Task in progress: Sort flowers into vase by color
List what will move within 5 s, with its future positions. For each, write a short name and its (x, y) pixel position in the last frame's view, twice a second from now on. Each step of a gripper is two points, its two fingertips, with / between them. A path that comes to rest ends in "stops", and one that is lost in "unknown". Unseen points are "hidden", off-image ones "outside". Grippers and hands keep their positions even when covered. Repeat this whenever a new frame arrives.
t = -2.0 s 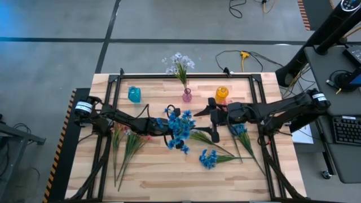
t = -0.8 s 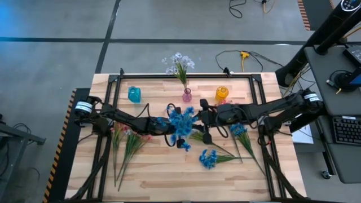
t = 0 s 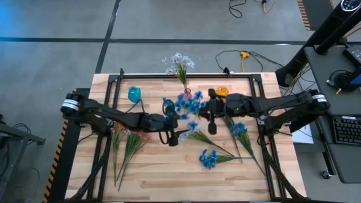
blue flower bunch: (191, 108) (209, 88) (227, 67) (230, 63) (229, 64) (228, 64) (225, 68) (211, 90) (204, 92) stops
robot's left gripper: (188, 119)/(189, 129) (174, 115)/(175, 125) (165, 109)/(166, 119) (164, 109)/(166, 119) (164, 108)/(166, 118) (164, 108)/(166, 118) (164, 108)/(166, 118) (164, 108)/(166, 118) (164, 108)/(166, 118) (161, 107)/(163, 117) (156, 107)/(158, 117)
robot's right gripper: (193, 111)/(193, 111) (205, 85)/(205, 85) (223, 72)/(223, 72) (228, 73)/(228, 73) (226, 74)/(227, 73) (225, 73)/(226, 73) (224, 74)/(227, 72) (224, 75)/(227, 74) (218, 79)/(223, 76) (203, 97)/(209, 92) (201, 103)/(207, 98)

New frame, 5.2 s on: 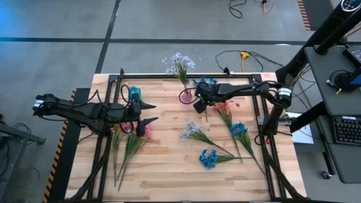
blue flower bunch: (204, 92) (204, 92) (201, 93) (199, 94) (201, 85) (206, 69) (213, 58) (224, 56) (227, 59) stops
robot's right gripper: (201, 104)/(207, 100) (202, 104)/(207, 100) (202, 104)/(205, 102) (203, 104)/(203, 103) (202, 102)/(202, 102) (206, 89)/(206, 89) (213, 71)/(213, 71) (225, 73)/(225, 73) stops

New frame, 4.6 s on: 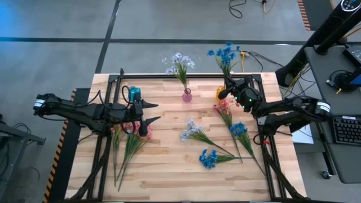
blue flower bunch: (225, 61) (225, 61) (223, 63) (220, 69) (219, 73) stops
robot's left gripper: (158, 106)/(161, 116) (158, 106)/(161, 116) (158, 106)/(161, 116) (158, 106)/(161, 116) (158, 107)/(161, 116) (153, 125)/(157, 131) (138, 152)/(144, 157) (134, 150)/(141, 155) (135, 149)/(141, 154) (136, 146)/(142, 151) (134, 144)/(140, 150)
robot's right gripper: (224, 75)/(224, 75) (224, 75)/(224, 75) (223, 77)/(224, 76) (221, 78)/(226, 76) (224, 82)/(229, 80) (225, 88)/(231, 85) (223, 94)/(227, 90) (221, 100)/(226, 96) (222, 105)/(226, 101) stops

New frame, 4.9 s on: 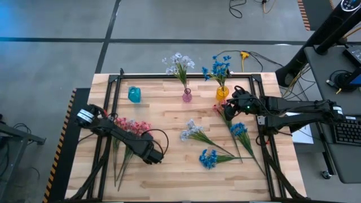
pink flower bunch: (135, 146) (135, 146) (135, 146) (135, 146) (137, 146) (139, 144) (134, 142) (131, 135) (152, 126) (175, 124) (186, 128)
white flower bunch: (127, 144) (128, 144) (129, 145) (130, 145) (132, 145) (139, 144) (145, 142) (140, 147) stops
robot's left gripper: (134, 144)/(140, 150) (133, 144)/(139, 149) (135, 145)/(139, 148) (138, 147)/(139, 148) (140, 148)/(140, 148) (144, 143)/(144, 143) (135, 146)/(135, 146) (127, 142)/(127, 142) (151, 131)/(151, 131) (168, 132)/(168, 132) (181, 137)/(181, 137)
robot's right gripper: (222, 105)/(226, 101) (222, 105)/(226, 101) (222, 105)/(226, 101) (222, 105)/(226, 101) (222, 105)/(226, 101) (222, 105)/(226, 101) (222, 105)/(226, 101) (222, 105)/(226, 101) (221, 107)/(224, 103) (216, 115)/(218, 108) (210, 123)/(210, 115)

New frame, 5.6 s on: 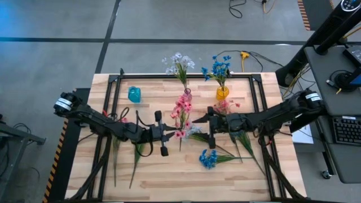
pink flower bunch: (182, 119) (185, 120) (187, 122) (187, 121) (187, 119) (187, 118) (188, 119) (185, 119) (175, 110) (165, 102) (136, 80)
robot's left gripper: (182, 130)/(182, 130) (186, 130)/(186, 130) (185, 130)/(185, 130) (184, 127)/(185, 130) (183, 121)/(186, 132) (187, 120)/(189, 131) (194, 123)/(195, 133) (193, 124)/(194, 125) (191, 123)/(192, 123) (175, 105)/(175, 106) (141, 79)/(141, 79)
robot's right gripper: (192, 133)/(192, 123) (182, 136)/(182, 126) (182, 131)/(182, 130) (182, 130)/(182, 130) (186, 128)/(186, 128) (186, 128)/(186, 127) (186, 127)/(186, 127) (186, 128)/(186, 127) (188, 130)/(189, 122) (191, 129)/(192, 121) (192, 129)/(193, 121)

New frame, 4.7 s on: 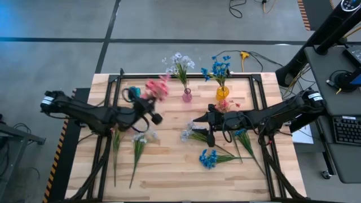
pink flower bunch: (155, 94) (123, 71) (115, 65) (116, 62) (120, 62) (122, 63) (122, 64) (122, 66) (125, 71) (127, 75) (139, 76)
robot's left gripper: (159, 93)/(159, 93) (133, 74)/(133, 74) (122, 68)/(122, 68) (122, 64)/(122, 64) (125, 66)/(125, 66) (126, 66)/(127, 66) (126, 67)/(127, 68) (125, 68)/(128, 68) (123, 70)/(131, 73) (123, 74)/(133, 78) (123, 81)/(135, 86)

